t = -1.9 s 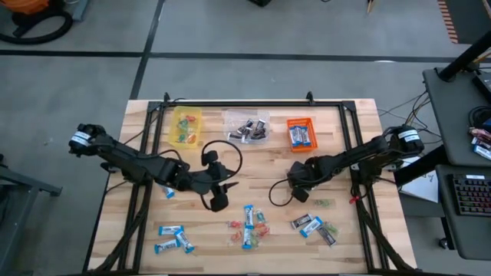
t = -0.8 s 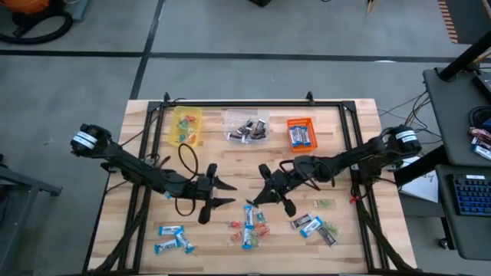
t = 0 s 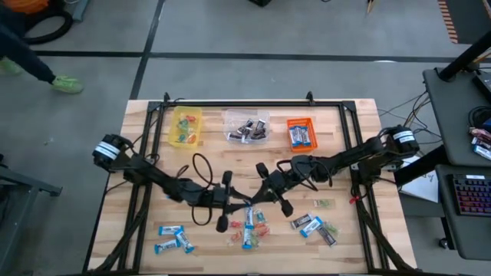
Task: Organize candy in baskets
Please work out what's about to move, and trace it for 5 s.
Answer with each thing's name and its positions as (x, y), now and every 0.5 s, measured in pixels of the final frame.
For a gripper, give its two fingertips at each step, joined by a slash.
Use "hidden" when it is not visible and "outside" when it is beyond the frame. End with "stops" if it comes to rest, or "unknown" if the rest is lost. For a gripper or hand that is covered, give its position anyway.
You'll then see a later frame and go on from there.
dark-wrapped chocolate bar: (249, 203) (245, 190) (247, 181) (248, 171) (249, 156) (247, 131) (246, 127) stops
robot's left gripper: (253, 199)/(253, 203) (247, 189)/(247, 189) (253, 187)/(253, 187) (253, 185)/(253, 187) (232, 179)/(234, 183) (193, 174)/(197, 176) (192, 185)/(195, 188) (210, 213)/(211, 218) (231, 214)/(231, 223) (234, 217)/(234, 226) (233, 220)/(233, 221)
robot's right gripper: (251, 202)/(251, 202) (248, 193)/(246, 184) (247, 190)/(245, 179) (245, 184)/(245, 183) (251, 139)/(251, 138) (257, 122)/(258, 121) (254, 128)/(258, 123) (254, 163)/(255, 157) (267, 200)/(267, 194) stops

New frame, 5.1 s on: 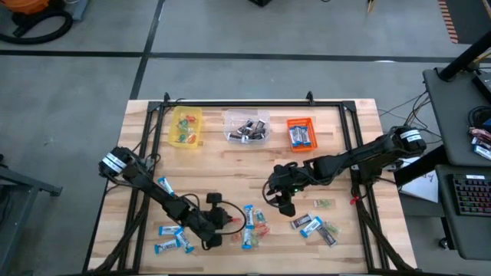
red candy in clear wrapper: (233, 219) hidden hidden hidden hidden hidden (183, 131) stops
robot's left gripper: (232, 218)/(232, 219) (207, 174)/(207, 174) (185, 134)/(185, 134) (181, 126)/(182, 127) (183, 128)/(187, 132) (211, 146)/(213, 151) (221, 162)/(222, 168) (222, 162)/(224, 168) (223, 163)/(225, 169) (226, 162)/(228, 168) (233, 171)/(234, 177)
robot's right gripper: (268, 202)/(267, 196) (272, 199)/(272, 193) (273, 196)/(274, 191) (274, 196)/(274, 191) (281, 195)/(282, 190) (297, 197)/(300, 193) (305, 185)/(309, 181) (304, 175)/(308, 170) (307, 177)/(311, 171) (308, 175)/(308, 174) (296, 174)/(296, 174)

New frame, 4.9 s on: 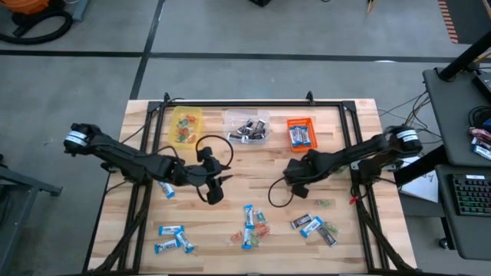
dark-wrapped chocolate bar: hidden (261, 154) (253, 121) (250, 128) (252, 131) stops
blue and white candy bar: (249, 216) (249, 216) (249, 216) (249, 216) (249, 216) (249, 216) (248, 216) (248, 217) (248, 218) (248, 214) (252, 194)
robot's left gripper: (231, 169)/(232, 175) (235, 173)/(237, 179) (235, 182)/(236, 188) (234, 187)/(234, 193) (236, 190)/(236, 196) (240, 207)/(238, 213) (244, 205)/(240, 214) (251, 210)/(246, 219) (250, 210)/(245, 217) (247, 212)/(245, 214) (248, 199)/(248, 199)
robot's right gripper: (302, 174)/(302, 174) (263, 156)/(263, 156) (255, 122)/(255, 122) (253, 126)/(255, 123) (248, 137)/(250, 132) (264, 176)/(263, 170) (276, 196)/(275, 189) (278, 197)/(277, 191) (279, 198)/(278, 191) (279, 197)/(278, 191) (273, 196)/(273, 189)

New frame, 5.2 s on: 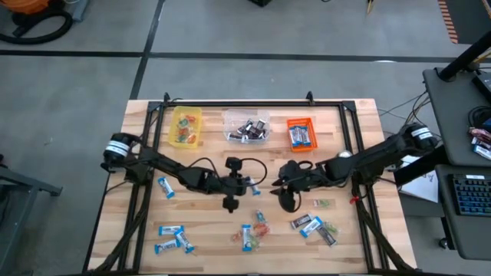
blue and white candy bar: (253, 186) (259, 189) (261, 190) (262, 191) (263, 193) (267, 192) (268, 190) (292, 139) (304, 136) stops
robot's left gripper: (249, 182)/(249, 182) (257, 185)/(257, 185) (259, 185)/(259, 185) (259, 188)/(259, 188) (260, 189)/(260, 189) (262, 188)/(262, 189) (253, 173)/(253, 181) (230, 172)/(232, 182) (214, 172)/(218, 181) (199, 171)/(205, 177) (168, 181)/(176, 183)
robot's right gripper: (271, 192)/(272, 186) (264, 196)/(266, 189) (263, 197)/(264, 191) (263, 194)/(264, 191) (262, 195)/(264, 186) (261, 195)/(262, 191) (266, 189)/(267, 188) (292, 137)/(294, 136) (299, 132)/(303, 130) stops

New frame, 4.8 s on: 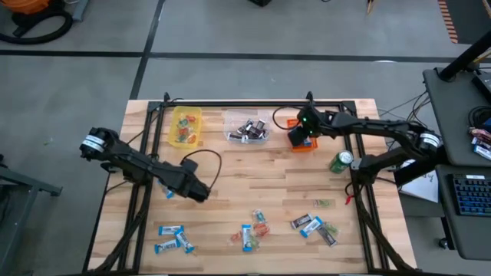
blue and white candy bar: (166, 187) (166, 187) hidden hidden hidden (193, 191) (192, 190) (193, 189) (200, 193) (207, 194) (208, 194)
robot's left gripper: (180, 176)/(187, 180) (162, 183)/(170, 185) (166, 187)/(172, 189) (197, 191)/(198, 191) (203, 191)/(206, 198) (194, 190)/(199, 196) (189, 188)/(194, 193) (191, 191)/(192, 192) (201, 192)/(201, 192) (203, 195)/(204, 196) (202, 198)/(202, 198)
robot's right gripper: (297, 131)/(302, 128) (294, 134)/(299, 131) (294, 135)/(298, 132) (294, 135)/(298, 132) (293, 137)/(297, 134) (290, 140)/(294, 136) (289, 139)/(293, 135) (288, 141)/(292, 137) (273, 158)/(275, 154) (264, 176)/(264, 170) (262, 174)/(263, 168)

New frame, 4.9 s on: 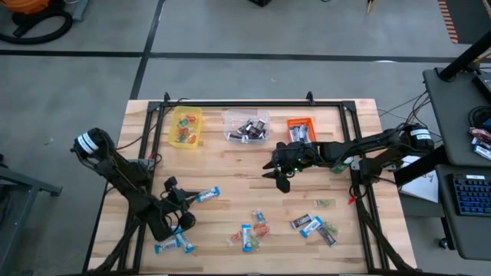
robot's left gripper: (200, 194)/(200, 194) (208, 198)/(208, 198) (209, 196)/(209, 204) (204, 190)/(204, 200) (202, 187)/(203, 195) (204, 193)/(204, 194) (204, 192)/(204, 194) (204, 191)/(207, 203) (206, 191)/(209, 201) (207, 194)/(207, 195) (212, 195)/(212, 195)
robot's right gripper: (262, 175)/(263, 169) (261, 171)/(262, 165) (261, 171)/(262, 165) (261, 169)/(262, 163) (259, 167)/(261, 162) (259, 166)/(260, 160) (259, 168)/(260, 162) (259, 171)/(260, 165) (259, 171)/(260, 165) (258, 169)/(260, 164) (249, 176)/(250, 171)

